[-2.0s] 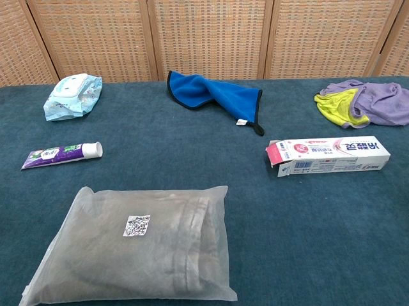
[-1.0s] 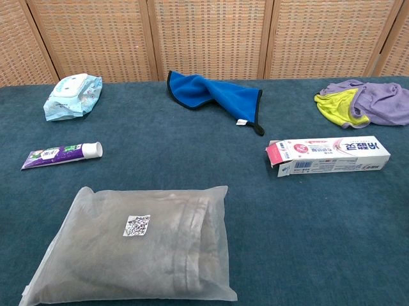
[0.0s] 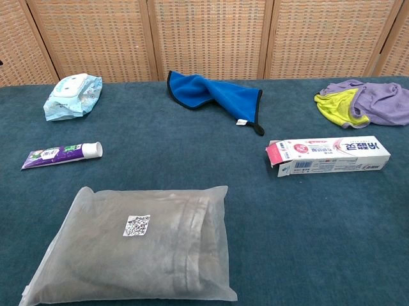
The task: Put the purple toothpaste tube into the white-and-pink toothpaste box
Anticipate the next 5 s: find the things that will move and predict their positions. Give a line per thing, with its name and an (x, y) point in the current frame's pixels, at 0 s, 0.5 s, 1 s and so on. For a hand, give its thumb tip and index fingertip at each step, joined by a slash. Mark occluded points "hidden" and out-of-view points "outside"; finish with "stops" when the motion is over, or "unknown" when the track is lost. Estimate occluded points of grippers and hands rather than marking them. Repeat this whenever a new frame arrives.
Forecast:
purple toothpaste tube: (62, 156) (62, 156) (62, 156) (62, 156) (62, 156) (61, 154) (61, 135) (52, 94) (51, 75) (53, 77) (57, 82)
left robot hand: (0, 105)/(3, 64) (0, 136)/(19, 103) (19, 149)/(37, 121) (36, 159)/(53, 135) (46, 167)/(60, 145) (51, 166)/(58, 145) (52, 146)/(56, 127) (45, 105)/(47, 86) (43, 85)/(42, 66) (46, 87)/(43, 67) (49, 91)/(47, 72)
right robot hand: outside outside outside outside outside outside outside outside (373, 169)/(348, 91) (350, 168)/(329, 110) (347, 175)/(331, 131)

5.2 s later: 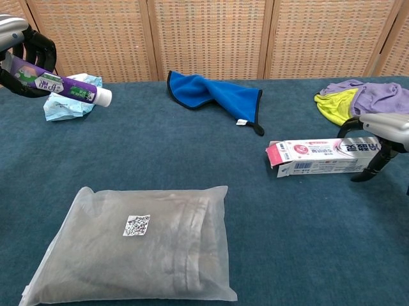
purple toothpaste tube: (59, 85) (57, 86) (63, 78) (81, 61) (97, 58) (113, 55) (127, 48) (129, 51) (129, 58) (123, 70) (140, 66)
white-and-pink toothpaste box: (328, 156) (330, 163) (315, 143) (300, 120) (291, 110) (281, 108) (271, 109) (267, 117) (264, 123) (263, 120) (254, 120)
left robot hand: (50, 93)/(49, 75) (49, 95)/(47, 76) (57, 88)/(55, 68) (75, 73)/(70, 51) (91, 71)/(84, 47) (105, 69)/(99, 44) (118, 61)/(113, 36) (119, 64)/(116, 38) (118, 70)/(117, 44) (113, 80)/(113, 55) (129, 78)/(131, 51)
right robot hand: (351, 179)/(338, 139) (335, 178)/(330, 147) (314, 159)/(315, 128) (299, 137)/(304, 105) (291, 127)/(297, 96) (281, 125)/(288, 95) (271, 126)/(278, 97) (267, 134)/(274, 104) (264, 139)/(270, 110) (263, 137)/(269, 108) (254, 137)/(260, 108)

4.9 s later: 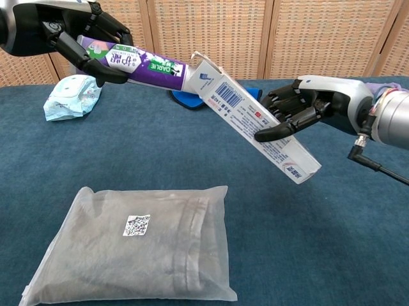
purple toothpaste tube: (138, 66) (148, 67) (158, 69) (174, 67) (183, 71) (202, 103) hidden hidden hidden hidden hidden
white-and-pink toothpaste box: (254, 120) (251, 122) (245, 128) (242, 134) (235, 134) (230, 129) (250, 119) (304, 114) (372, 145) (393, 186) (399, 197)
left robot hand: (128, 78)/(129, 51) (136, 78)/(137, 51) (144, 78)/(145, 52) (165, 76)/(167, 48) (176, 82)/(178, 52) (168, 89)/(204, 46) (153, 72)/(181, 15) (82, 69)/(100, 8) (21, 117)/(44, 43) (4, 139)/(13, 70) outside
right robot hand: (254, 136)/(261, 107) (251, 141)/(257, 110) (248, 150)/(251, 115) (243, 159)/(247, 117) (238, 160)/(241, 117) (234, 151)/(236, 111) (253, 143)/(256, 103) (307, 138)/(307, 96) (378, 168)/(374, 121) (404, 203)/(402, 141) (408, 208)/(406, 142)

